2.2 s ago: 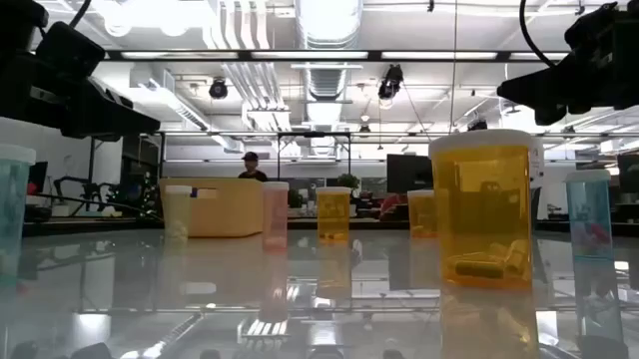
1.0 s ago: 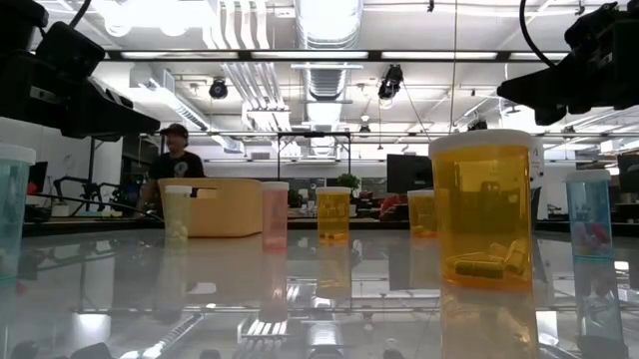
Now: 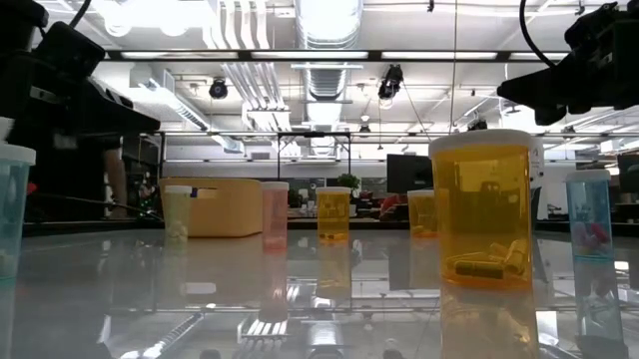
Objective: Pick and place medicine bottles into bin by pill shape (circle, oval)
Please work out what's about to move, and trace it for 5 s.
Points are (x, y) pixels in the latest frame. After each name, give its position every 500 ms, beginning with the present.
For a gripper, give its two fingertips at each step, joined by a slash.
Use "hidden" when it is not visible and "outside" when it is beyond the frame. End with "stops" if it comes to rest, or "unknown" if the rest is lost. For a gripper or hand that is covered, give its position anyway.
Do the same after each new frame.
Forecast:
robot's left gripper: (154, 140)/(154, 140) (154, 140)/(154, 140) (154, 140)/(154, 140) (157, 140)/(157, 140) (160, 130)/(160, 130) (166, 20)/(166, 20) outside outside (326, 49)/(326, 49) (332, 134)/(338, 130) (327, 178)/(342, 177)
robot's right gripper: (504, 106)/(500, 109) (504, 106)/(500, 109) (504, 106)/(500, 109) (503, 102)/(500, 108) (501, 101)/(499, 107) (503, 76)/(499, 83) (508, 21)/(504, 27) outside outside/(505, 4) (505, 6)/(503, 10) (504, 9)/(502, 13)

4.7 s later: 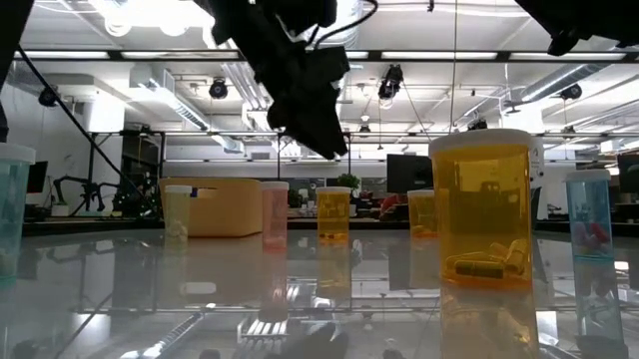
small amber pill bottle: (333, 214) (333, 214) (333, 214) (335, 206) (308, 145) (264, 133) (233, 168) (216, 194) (209, 208) stops
robot's left gripper: (328, 158)/(339, 153) (326, 193)/(340, 194) (327, 193)/(339, 194) (328, 191)/(337, 191) (306, 117)/(316, 115) (250, 116)/(265, 113) (216, 161)/(232, 161) (214, 177)/(230, 179) (212, 193)/(228, 196) (212, 193)/(229, 197) (216, 182)/(238, 186)
robot's right gripper: (504, 6)/(503, 11) (503, 11)/(501, 15) (502, 14)/(500, 18) stops

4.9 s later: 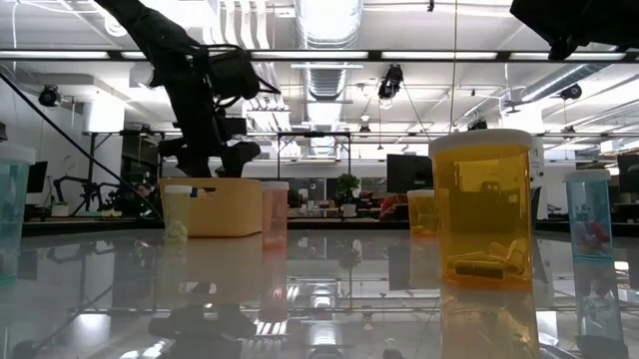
robot's left gripper: (212, 190)/(234, 194) (233, 135)/(253, 132) (275, 57)/(286, 44) (277, 49)/(285, 41) (266, 57)/(273, 51) (250, 59)/(255, 53) (252, 57)/(257, 52) stops
robot's right gripper: (500, 19)/(499, 23) (500, 18)/(499, 23) outside (432, 8)/(431, 15) (398, 35)/(397, 41) (351, 51)/(352, 56) (331, 90)/(331, 94) (318, 124)/(318, 128) (285, 159)/(288, 166) (275, 196)/(280, 197) (271, 192)/(275, 193)

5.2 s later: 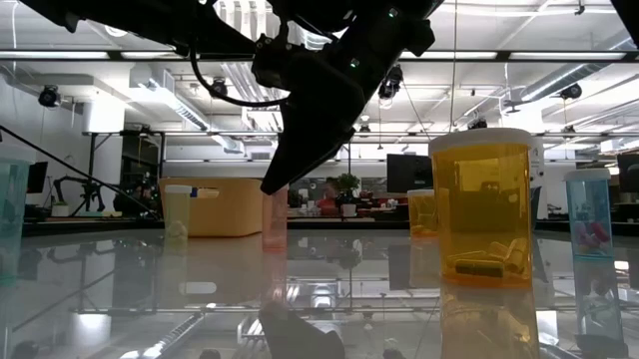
pink pill bottle: (275, 216) (275, 216) (300, 158) (355, 127) (405, 133) (450, 163) hidden hidden hidden hidden hidden
robot's right gripper: (272, 192)/(275, 193) (272, 188)/(275, 190) (299, 137)/(303, 141) (353, 113)/(361, 116) (401, 121)/(409, 122) (445, 152)/(454, 151) (458, 181)/(467, 181) (462, 192)/(472, 191) (465, 198)/(481, 197) (462, 176)/(480, 177) (444, 120)/(457, 127)

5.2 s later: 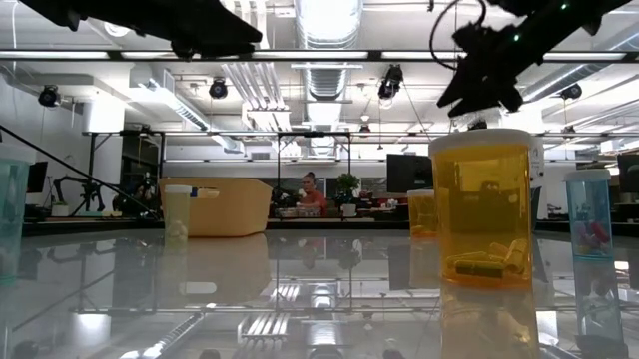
pale green pill bottle: (177, 214) (177, 214) (177, 214) (177, 214) (177, 214) (177, 214) (177, 214) (191, 193) (228, 138) (258, 100) (277, 83)
robot's left gripper: (253, 50)/(260, 39) (256, 70)/(264, 45) (217, 96)/(211, 70) (142, 167)/(131, 153) (149, 205)/(147, 198) (169, 229)/(169, 226) (178, 240)/(180, 239) (187, 230)/(188, 228) (242, 150)/(244, 146) (270, 124)/(273, 119) (283, 109)/(285, 105)
robot's right gripper: (439, 102)/(448, 110) (428, 55)/(429, 69) (433, 51)/(430, 65) (432, 58)/(429, 71) (432, 59)/(429, 72) (432, 59)/(429, 72) (432, 59)/(429, 72) (432, 59)/(429, 72) (421, 64)/(419, 77) (392, 52)/(388, 68) (343, 47)/(342, 67)

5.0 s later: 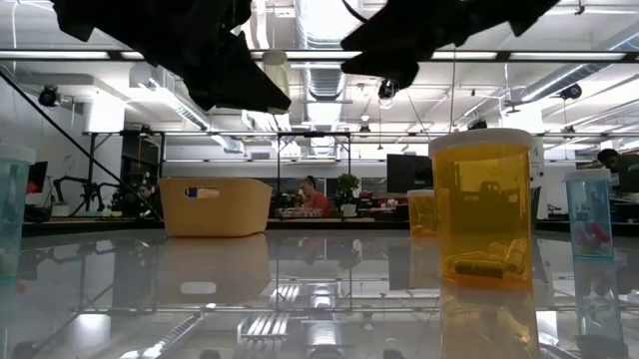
pale green pill bottle: (277, 83) (276, 85) (276, 85) (276, 85) (277, 84) (287, 86) (335, 100) (396, 135) (433, 157) hidden hidden
robot's left gripper: (283, 109)/(285, 105) (282, 111)/(284, 108) (282, 111)/(284, 108) (284, 107)/(286, 104) (283, 109)/(285, 105) (282, 107)/(286, 99) (273, 58)/(274, 50) (269, 57)/(274, 56) (266, 71)/(273, 73) stops
robot's right gripper: (343, 47)/(342, 67) (289, 36)/(291, 52) (271, 56)/(274, 68) (273, 61)/(275, 70) (274, 64)/(275, 70) (278, 61)/(280, 68) (335, 90)/(338, 94) (404, 129)/(411, 130) (434, 155)/(443, 156) (447, 169)/(457, 170) (437, 185)/(447, 186)

